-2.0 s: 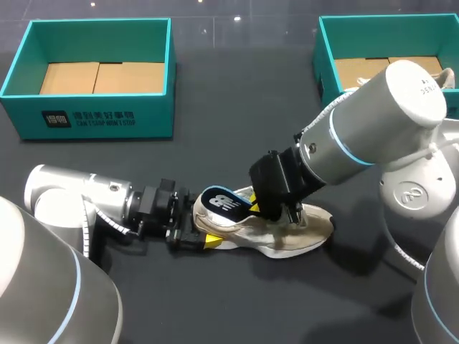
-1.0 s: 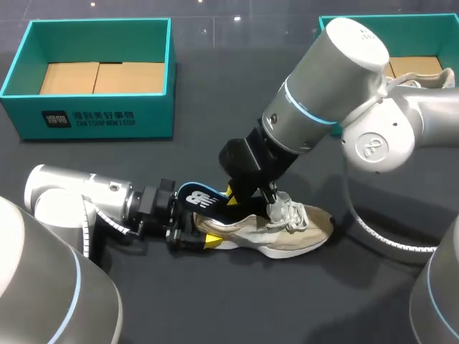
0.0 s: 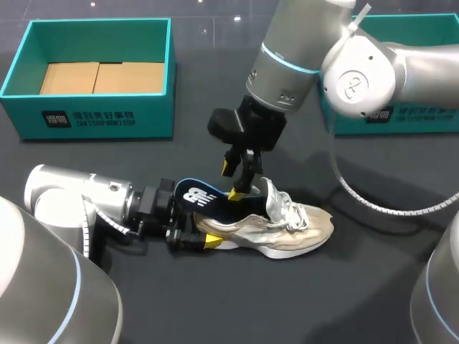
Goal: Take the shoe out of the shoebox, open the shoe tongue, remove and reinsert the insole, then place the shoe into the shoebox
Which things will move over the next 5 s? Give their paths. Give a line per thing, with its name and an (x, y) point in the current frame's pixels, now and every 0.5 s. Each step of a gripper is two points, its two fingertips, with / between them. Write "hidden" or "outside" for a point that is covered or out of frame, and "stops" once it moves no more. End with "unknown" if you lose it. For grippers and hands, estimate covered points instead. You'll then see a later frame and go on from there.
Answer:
robot's right gripper: (231, 199)/(226, 179) (224, 203)/(218, 175) (221, 200)/(222, 182) (221, 202)/(222, 193) (220, 209)/(220, 199) (223, 212)/(223, 201) (222, 211)/(221, 200) (219, 211)/(219, 199) (221, 215)/(221, 202) (220, 214)/(220, 204) (219, 209)/(219, 207)

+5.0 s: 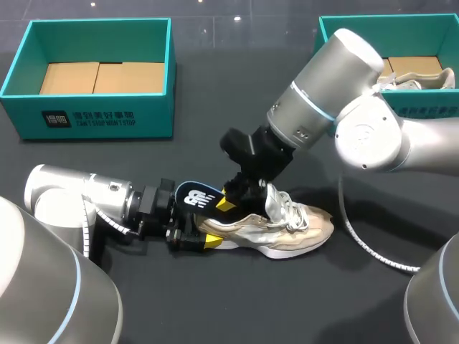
black insole with white logo: (233, 210) (224, 199) (215, 188) (206, 167) (198, 134) (195, 107) (211, 95) (253, 79) (270, 82) (288, 85) (305, 88)
robot's right gripper: (219, 209)/(219, 207) (211, 201)/(211, 200) (202, 187)/(202, 186) (178, 158)/(177, 157) (185, 141)/(184, 140) (178, 98)/(178, 97) (195, 84)/(195, 83) (238, 68)/(238, 66) (256, 44)/(256, 43) (274, 60)/(274, 59) (290, 70)/(290, 69)

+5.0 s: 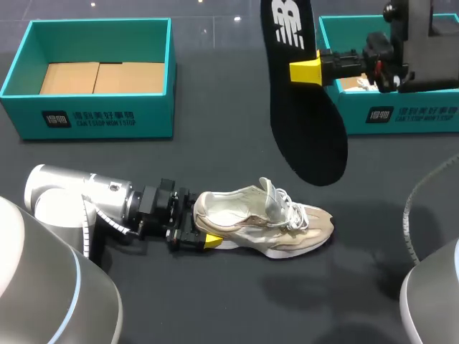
black insole with white logo: (305, 88) (310, 92) (315, 96) stops
robot's left gripper: (226, 210)/(223, 239) (226, 210)/(223, 239) (224, 209)/(219, 240) (213, 211)/(206, 243) (206, 206)/(197, 238) (205, 203)/(199, 235) (209, 196)/(205, 229) (217, 194)/(212, 228) (220, 196)/(215, 230) (229, 183)/(225, 218) (238, 178)/(236, 212)
robot's right gripper: (290, 70)/(290, 69) (300, 77)/(300, 76) stops

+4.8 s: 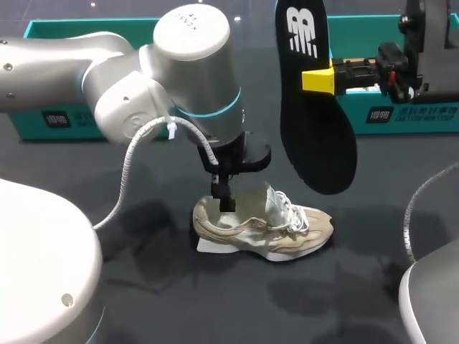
beige and white sneaker: (261, 226) (261, 226) (261, 226) (261, 226) (263, 225) (254, 227) (244, 224) (236, 219) stops
robot's left gripper: (234, 176)/(231, 211) (241, 187)/(240, 217) (243, 198)/(243, 216) (246, 207)/(246, 210) (249, 205)/(249, 207) (247, 199)/(246, 201) (243, 202)/(242, 203) (240, 190)/(239, 191) (242, 190)/(240, 191) (245, 194)/(243, 194) (246, 198)/(244, 198)

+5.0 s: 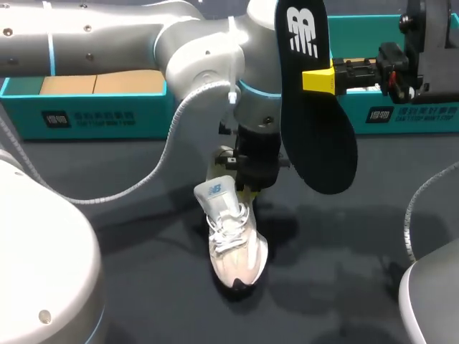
black insole with white logo: (315, 97) (315, 97) (315, 97) (315, 97) (315, 97) (315, 97) (315, 97) (319, 95) (326, 91) (324, 79) (320, 70)
robot's left gripper: (246, 198)/(244, 198) (246, 204)/(245, 203) (251, 208)/(249, 208) (263, 210)/(247, 209) (279, 181)/(239, 188) (269, 146)/(231, 161) (253, 137)/(222, 158) (249, 115)/(226, 138) (241, 93)/(227, 120) (233, 78)/(227, 108) (232, 80)/(227, 109)
robot's right gripper: (301, 79)/(301, 77) (301, 79)/(301, 77) (301, 79)/(301, 77) (301, 79)/(301, 77) (301, 79)/(301, 77) (301, 79)/(301, 77) (301, 79)/(301, 77) (301, 79)/(301, 77) (313, 72)/(313, 71) (313, 52)/(313, 52) (311, 47)/(311, 47)

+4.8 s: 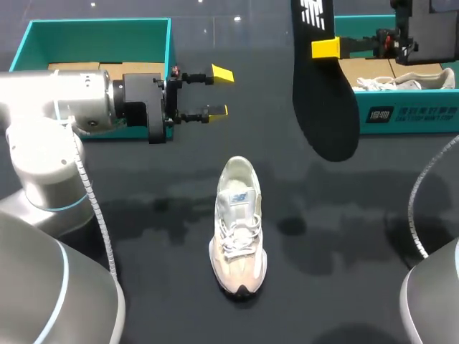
black insole with white logo: (323, 70) (314, 70) (305, 70) (296, 72) (284, 80) (273, 87) (267, 95) (267, 95) (268, 92) (268, 93) (255, 101)
robot's left gripper: (232, 80)/(227, 109) (232, 80)/(227, 109) (232, 79)/(227, 109) (232, 80)/(227, 109) (239, 77)/(236, 108) (244, 76)/(240, 107) (257, 79)/(253, 101) (267, 84)/(264, 97) (269, 90)/(269, 92) (269, 90)/(268, 91) (254, 98)/(254, 100)
robot's right gripper: (311, 48)/(311, 48) (302, 46)/(302, 47) (296, 50)/(296, 51) (288, 49)/(288, 50) (270, 60)/(270, 61) (267, 66)/(267, 68) (260, 73)/(260, 75) (260, 73)/(260, 75) (260, 73)/(260, 74) (259, 71)/(259, 77) (265, 73)/(265, 99)

